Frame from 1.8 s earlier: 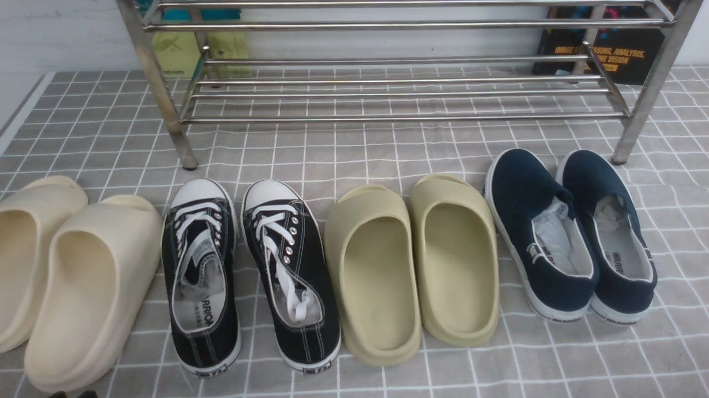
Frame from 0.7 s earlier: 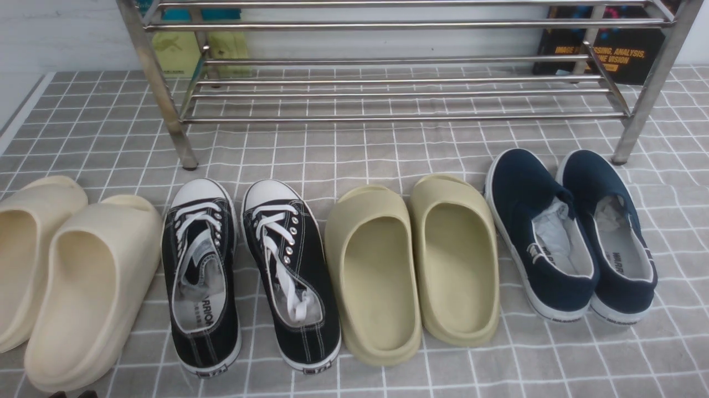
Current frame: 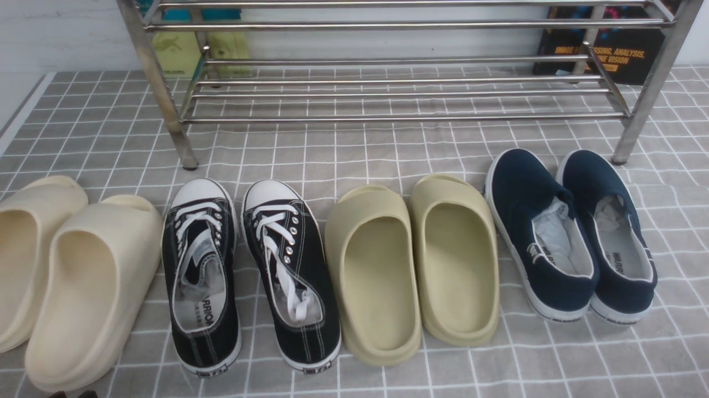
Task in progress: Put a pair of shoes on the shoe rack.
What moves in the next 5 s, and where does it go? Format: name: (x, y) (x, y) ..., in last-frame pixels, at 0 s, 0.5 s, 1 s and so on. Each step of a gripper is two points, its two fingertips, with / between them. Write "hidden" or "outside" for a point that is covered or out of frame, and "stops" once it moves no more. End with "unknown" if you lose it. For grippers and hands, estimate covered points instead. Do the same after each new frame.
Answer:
navy slip-on shoe: (541, 233) (541, 233) (541, 233) (541, 233) (541, 233) (541, 233) (543, 231) (536, 166) (500, 96) (479, 78) (477, 78)
olive green slide sandal: (455, 260) (455, 260) (455, 260) (455, 260) (455, 260) (455, 260) (455, 259) (462, 252) (468, 249) stops
robot's right gripper: outside outside outside outside (647, 182)/(649, 182) (534, 232)/(563, 227) (514, 253)/(522, 252) (525, 175)/(528, 174) (478, 112)/(481, 111) (465, 87)/(473, 84) (468, 86)/(510, 72)

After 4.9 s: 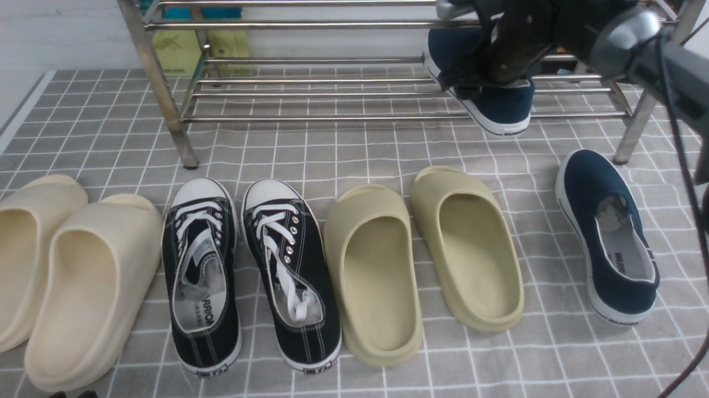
navy slip-on shoe: (608, 235) (609, 235) (609, 235) (616, 191) (596, 107) (568, 81) (560, 80) (554, 78) stops
robot's right gripper: (460, 93)/(498, 80) (557, 49)/(611, 37) (581, 242)/(625, 236) (621, 203)/(624, 202) (580, 101)/(583, 100) (553, 81)/(555, 80) (543, 83)/(586, 68) outside outside outside outside

